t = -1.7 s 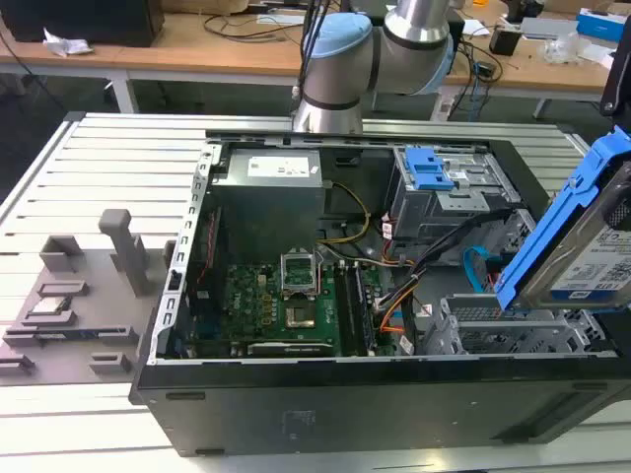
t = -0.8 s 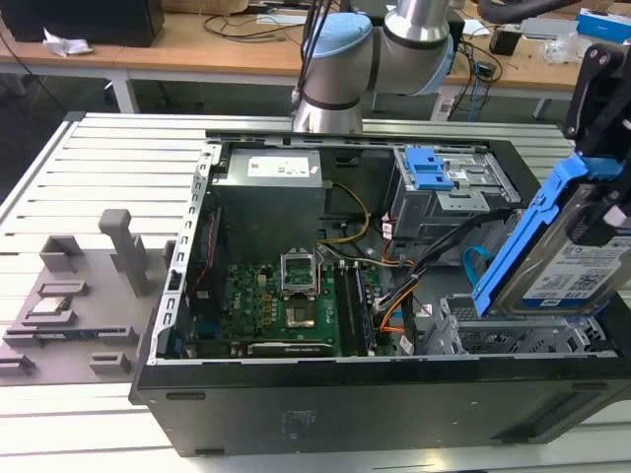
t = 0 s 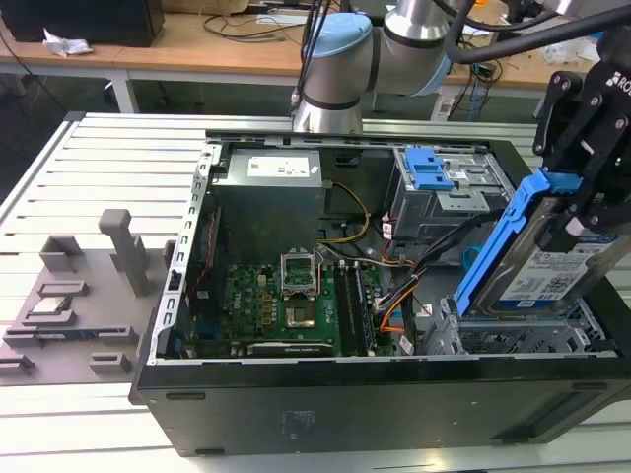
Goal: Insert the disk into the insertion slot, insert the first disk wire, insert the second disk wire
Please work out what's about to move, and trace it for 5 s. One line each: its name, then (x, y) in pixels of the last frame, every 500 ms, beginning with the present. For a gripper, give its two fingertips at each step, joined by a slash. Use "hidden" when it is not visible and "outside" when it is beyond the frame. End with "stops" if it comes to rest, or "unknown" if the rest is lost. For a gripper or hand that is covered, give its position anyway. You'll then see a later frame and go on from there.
hard disk in blue caddy: (553, 248) (545, 257) (537, 266) (530, 274) (528, 277) (506, 310) (490, 334) stops
black Robotiq gripper: (553, 247)/(547, 231) (545, 256)/(539, 239) (537, 266)/(531, 248) (530, 274)/(524, 256) (528, 277)/(522, 259) (527, 277)/(517, 256) (525, 273)/(515, 255) (521, 267)/(517, 258) (524, 266)/(521, 259) (529, 266)/(526, 260) (530, 262)/(527, 256)

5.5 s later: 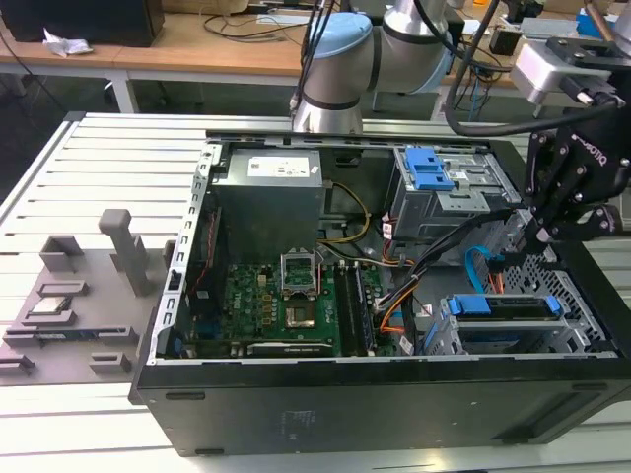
black Robotiq gripper: (527, 251)/(525, 245) (520, 246)/(517, 240) (518, 249)/(513, 240) (519, 254)/(512, 238) (520, 258)/(512, 238) (519, 261)/(512, 242) (519, 264)/(512, 245) (519, 267)/(512, 249) (518, 268)/(512, 254) (517, 269)/(515, 262) (522, 281)/(520, 274)

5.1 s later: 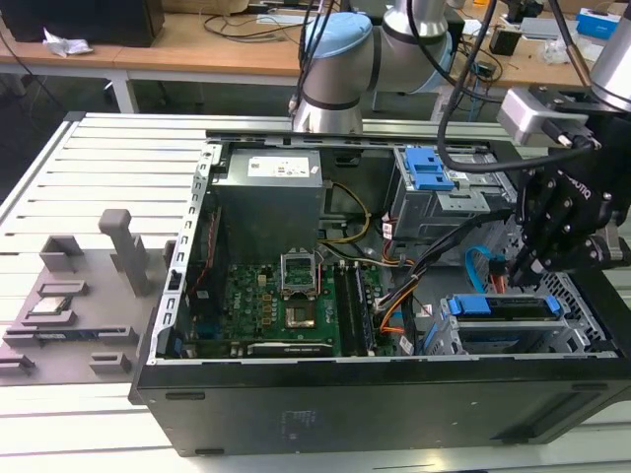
red-orange power cable with black plug: (506, 279) (511, 281) (514, 283) stops
black Robotiq gripper: (523, 283)/(521, 276) (529, 289)/(527, 282) (532, 293)/(530, 286) (530, 296)/(528, 289) (529, 298)/(527, 291) (529, 299)/(527, 292) (529, 301)/(527, 294) (532, 301)/(528, 289) (538, 294)/(531, 279) (545, 273)/(541, 263) (548, 265)/(544, 257)

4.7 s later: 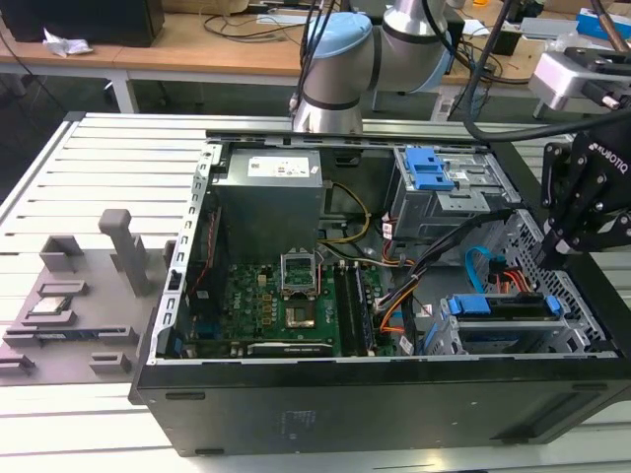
black Robotiq gripper: (548, 265)/(544, 257) (548, 265)/(544, 257) (548, 265)/(544, 257) (550, 267)/(543, 255) (554, 271)/(541, 250) (529, 272)/(518, 252) (504, 273)/(495, 253) (497, 275)/(488, 255) (496, 273)/(490, 261) (495, 272)/(491, 264) (495, 273)/(492, 266)

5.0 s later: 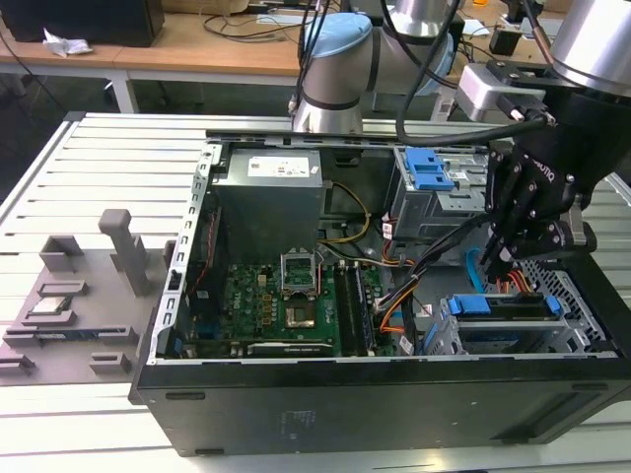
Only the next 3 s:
blue SATA data cable: (479, 267) (482, 269) (485, 271) (486, 272) (488, 273) stops
black Robotiq gripper: (495, 273)/(492, 266) (499, 278)/(496, 271) (504, 284)/(501, 277) (505, 288)/(502, 281) (506, 292)/(503, 285) (508, 296)/(505, 289) (509, 300)/(506, 293)

